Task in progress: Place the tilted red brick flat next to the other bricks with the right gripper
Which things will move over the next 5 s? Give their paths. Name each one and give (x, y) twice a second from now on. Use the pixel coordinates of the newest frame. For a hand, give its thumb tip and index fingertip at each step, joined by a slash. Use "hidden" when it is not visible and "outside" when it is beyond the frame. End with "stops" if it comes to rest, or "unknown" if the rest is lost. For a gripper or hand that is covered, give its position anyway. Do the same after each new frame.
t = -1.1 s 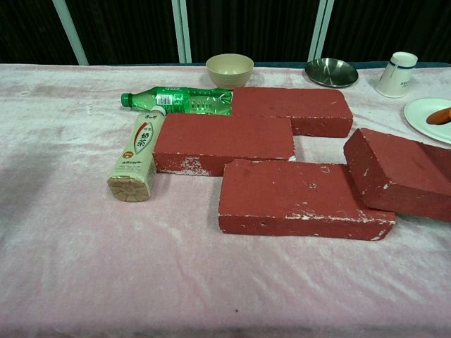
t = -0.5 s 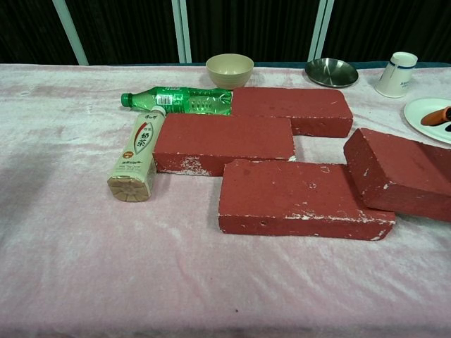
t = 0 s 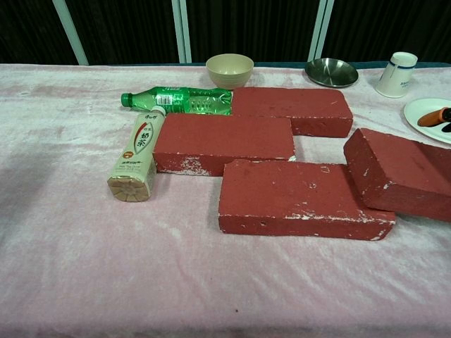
red brick: (425, 178) (425, 178) (425, 178) (425, 178) (424, 177) (424, 173) (425, 166) (419, 144) (404, 126) (393, 123) (386, 132)
five-fingered robot hand: (450, 187)/(418, 124) (450, 190)/(408, 125) (450, 195)/(403, 128) (449, 199)/(399, 132) (448, 200)/(398, 134) (447, 195)/(399, 131) (445, 187)/(399, 128) (440, 162)/(392, 106) (414, 140)/(373, 92) (389, 136)/(358, 91) (377, 146)/(349, 100)

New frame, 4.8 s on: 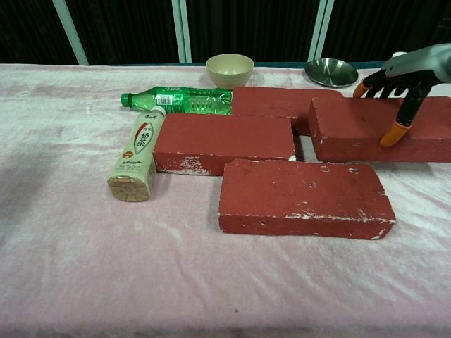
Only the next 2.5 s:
red brick: (390, 130) (380, 135) (374, 136) (370, 139) (367, 144) (364, 150)
five-fingered robot hand: (382, 144)/(354, 99) (370, 149)/(342, 103) (362, 149)/(336, 105) (357, 153)/(331, 107) (355, 156)/(329, 106) (356, 153)/(329, 104)

